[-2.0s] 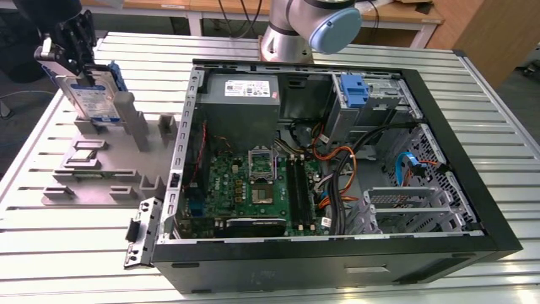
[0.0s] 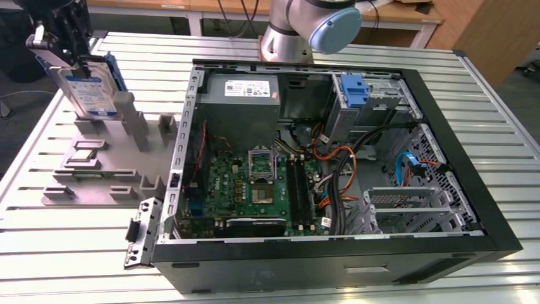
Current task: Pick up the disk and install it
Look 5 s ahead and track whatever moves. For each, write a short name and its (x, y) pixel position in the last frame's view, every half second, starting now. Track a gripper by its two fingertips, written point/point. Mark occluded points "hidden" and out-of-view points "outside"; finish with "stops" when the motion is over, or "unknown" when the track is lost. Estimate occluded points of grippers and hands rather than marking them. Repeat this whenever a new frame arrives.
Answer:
hard disk in blue caddy: (89, 89) (89, 87) (88, 86) (87, 85) (86, 84) (86, 82) (85, 80) (84, 79) (83, 77) (82, 75) (81, 73)
gripper: (89, 67)/(84, 77) (87, 62)/(81, 72) (87, 62)/(81, 71) (87, 62)/(81, 71) (86, 61)/(81, 71) (86, 60)/(80, 69) (84, 58)/(79, 67) (83, 55)/(77, 65) (82, 53)/(76, 63) (81, 51)/(75, 61) (80, 48)/(74, 58)

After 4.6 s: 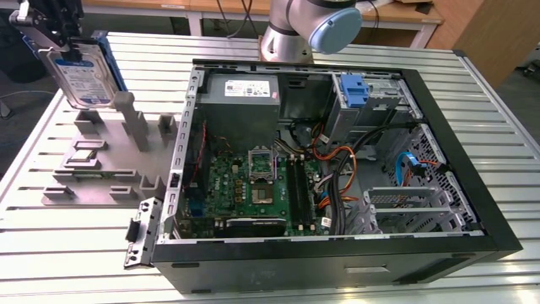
hard disk in blue caddy: (82, 74) (80, 72) (79, 70) (78, 68) (77, 66) (76, 64) (74, 61) (72, 57) (70, 54) (69, 50) (65, 45)
gripper: (81, 51)/(75, 60) (80, 48)/(73, 57) (78, 45)/(72, 55) (77, 43)/(71, 53) (76, 41)/(70, 50) (75, 38)/(68, 48) (73, 35)/(66, 44) (70, 30)/(64, 39) (68, 25)/(61, 34) (66, 20)/(58, 29) (63, 14)/(55, 24)

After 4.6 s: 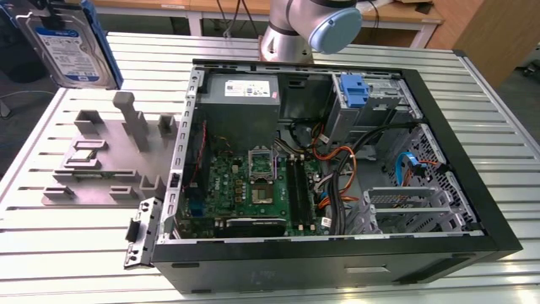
hard disk in blue caddy: (68, 49) (65, 44) (62, 39) (59, 33) (56, 27) (54, 21) (51, 15) (49, 9) (47, 5) stops
gripper: (65, 19)/(58, 28) (62, 13)/(55, 22) (59, 7)/(51, 16) outside/(47, 8) outside/(44, 2) outside outside outside outside stops

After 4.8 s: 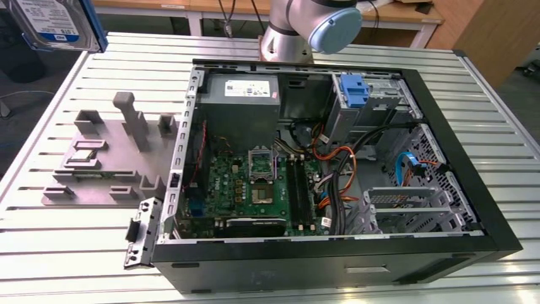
hard disk in blue caddy: (46, 3) (44, 1) (44, 0) (46, 0) (54, 0) (62, 0) (70, 0) (78, 0) (85, 0) (90, 0) (92, 0)

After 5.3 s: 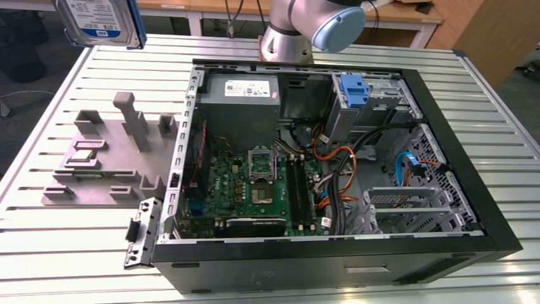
hard disk in blue caddy: (93, 0) (95, 0) (98, 0) (103, 0) (107, 0) (111, 0) (116, 0) (121, 0) (123, 1) (123, 2) (122, 6)

